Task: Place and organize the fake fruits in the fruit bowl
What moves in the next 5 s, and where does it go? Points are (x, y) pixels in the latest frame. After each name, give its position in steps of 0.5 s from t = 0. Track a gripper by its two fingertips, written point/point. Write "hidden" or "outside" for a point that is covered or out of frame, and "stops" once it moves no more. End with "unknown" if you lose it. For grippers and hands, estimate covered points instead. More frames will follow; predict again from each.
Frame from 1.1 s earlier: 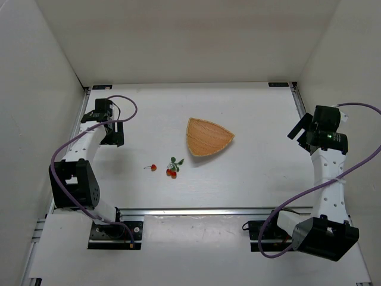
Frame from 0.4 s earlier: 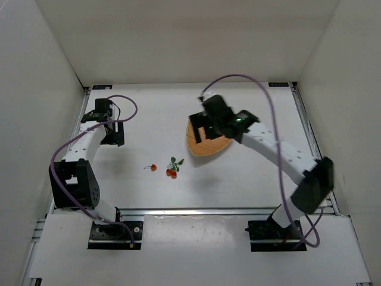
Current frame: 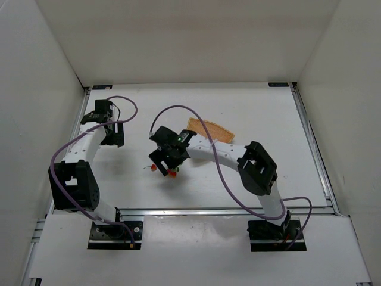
red cherry cluster with green leaves: (173, 169) (173, 169) hidden (168, 150) (191, 143) (209, 139) stops
single red cherry with stem: (153, 168) (153, 168) (153, 168) (153, 168) (153, 168) (153, 168) (153, 168) (153, 169) hidden hidden (204, 135)
robot's left gripper: (97, 147)/(118, 146) (97, 147)/(117, 146) (97, 147)/(117, 146) (97, 147)/(117, 146) (133, 147)/(148, 159) (152, 156)/(160, 169) (152, 165)/(157, 175) (153, 166)/(156, 170) (167, 140)/(170, 144) (195, 126)/(199, 129) (181, 111)/(196, 122)
robot's right gripper: (164, 173)/(178, 162) (171, 176)/(179, 170) (171, 173)/(176, 170) (170, 169)/(174, 167) (198, 134)/(202, 134) (204, 143)/(219, 143) (205, 142)/(221, 142) (207, 142)/(222, 142) (214, 140)/(229, 142) (240, 139)/(255, 145) (250, 137)/(269, 147)

